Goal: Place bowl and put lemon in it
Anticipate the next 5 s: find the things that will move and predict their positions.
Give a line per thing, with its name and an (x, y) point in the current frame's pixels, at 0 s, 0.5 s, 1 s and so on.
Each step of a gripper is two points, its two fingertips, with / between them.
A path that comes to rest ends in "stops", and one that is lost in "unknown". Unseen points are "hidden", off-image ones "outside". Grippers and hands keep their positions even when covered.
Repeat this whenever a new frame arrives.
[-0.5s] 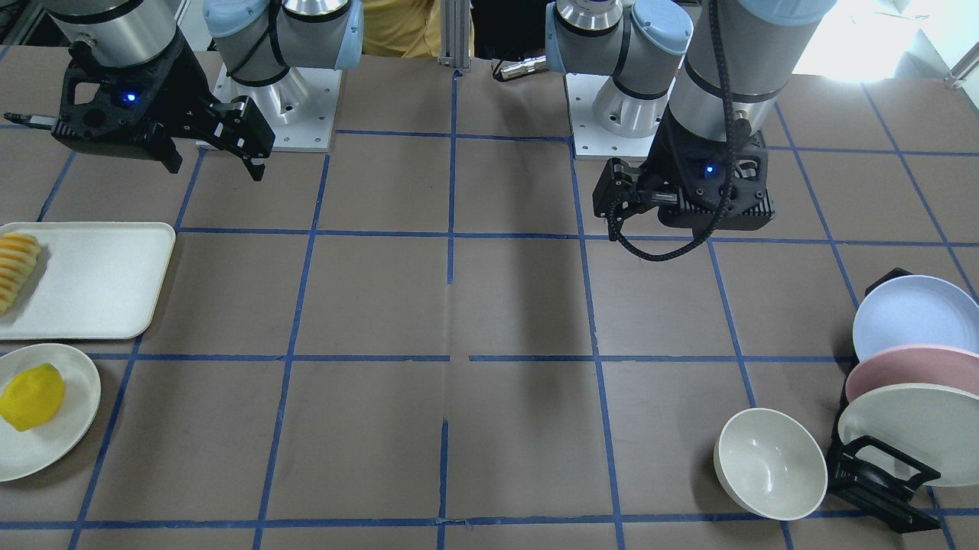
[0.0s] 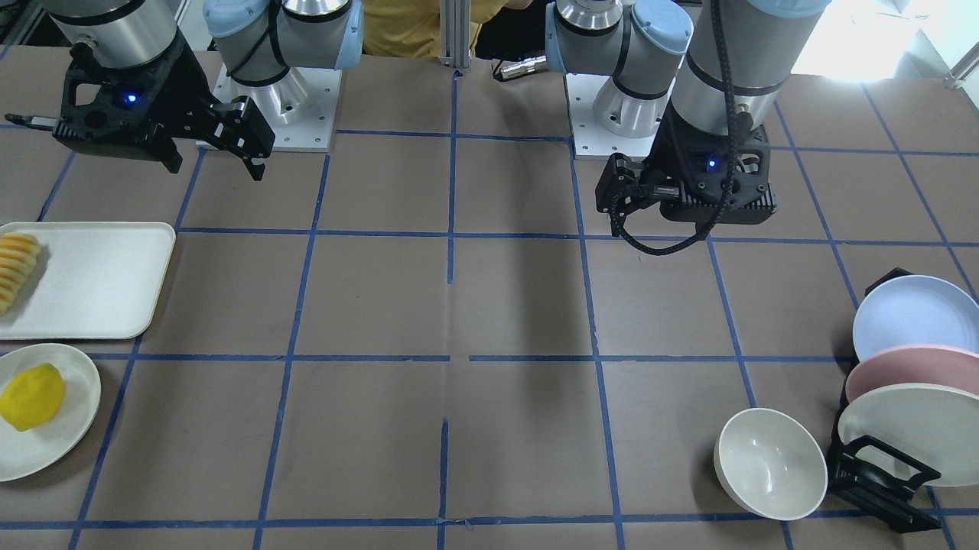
white bowl: (771, 463) (771, 463) (771, 463) (771, 463) (771, 463) (759, 459) (741, 452) (686, 434) (583, 401) (480, 368) (451, 358)
yellow lemon: (31, 397) (31, 397) (31, 397) (31, 397) (31, 397) (32, 394) (35, 388) (61, 373) (119, 345) (178, 317) (259, 316)
robot's left gripper: (694, 236)/(618, 234) (749, 312)/(679, 312) (820, 401)/(760, 400) (842, 441)/(786, 436) (837, 454)/(784, 451) (818, 459)/(790, 459) (801, 457)/(801, 457) (693, 437)/(693, 437) (540, 385)/(540, 385) (499, 368)/(499, 368) (510, 358)/(491, 356)
robot's right gripper: (258, 172)/(182, 164) (241, 188)/(163, 178) (124, 244)/(50, 225) (17, 323)/outside (27, 376)/outside (51, 404)/outside (57, 404)/(6, 402) (49, 377)/(10, 376) (61, 344)/(18, 342) (170, 324)/(126, 318) (301, 314)/(257, 310)

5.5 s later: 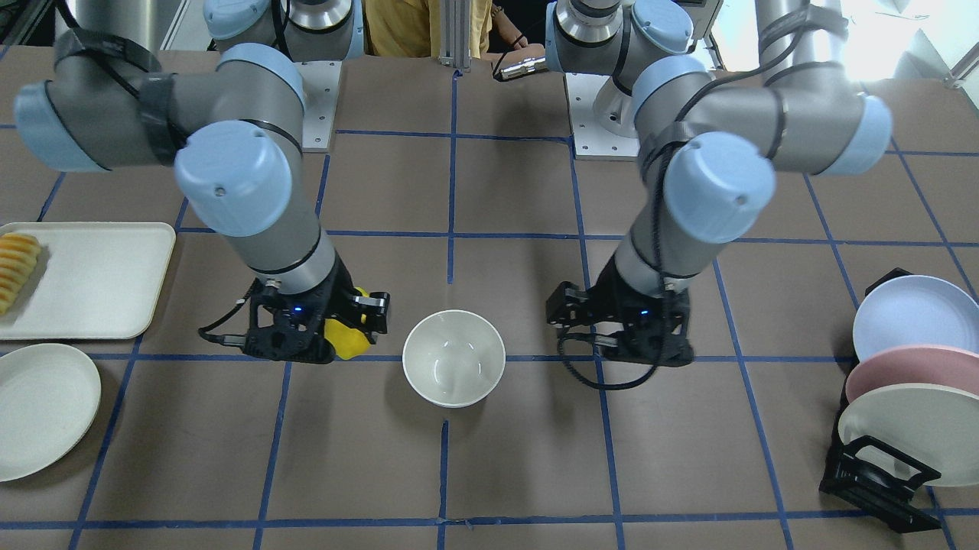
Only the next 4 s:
yellow lemon: (347, 325) (389, 341) (430, 357) (460, 368) stops
robot's left gripper: (620, 340)/(558, 334) (726, 280)/(653, 272) (733, 247)/(658, 240) (713, 230)/(639, 222) (714, 224)/(639, 216) stops
robot's right gripper: (370, 334)/(328, 330) (448, 353)/(409, 349) (469, 355)/(433, 352) (484, 374)/(433, 370) (448, 353)/(388, 345) (340, 272)/(272, 259) (295, 215)/(223, 202) (274, 202)/(201, 189) (266, 197)/(193, 183)

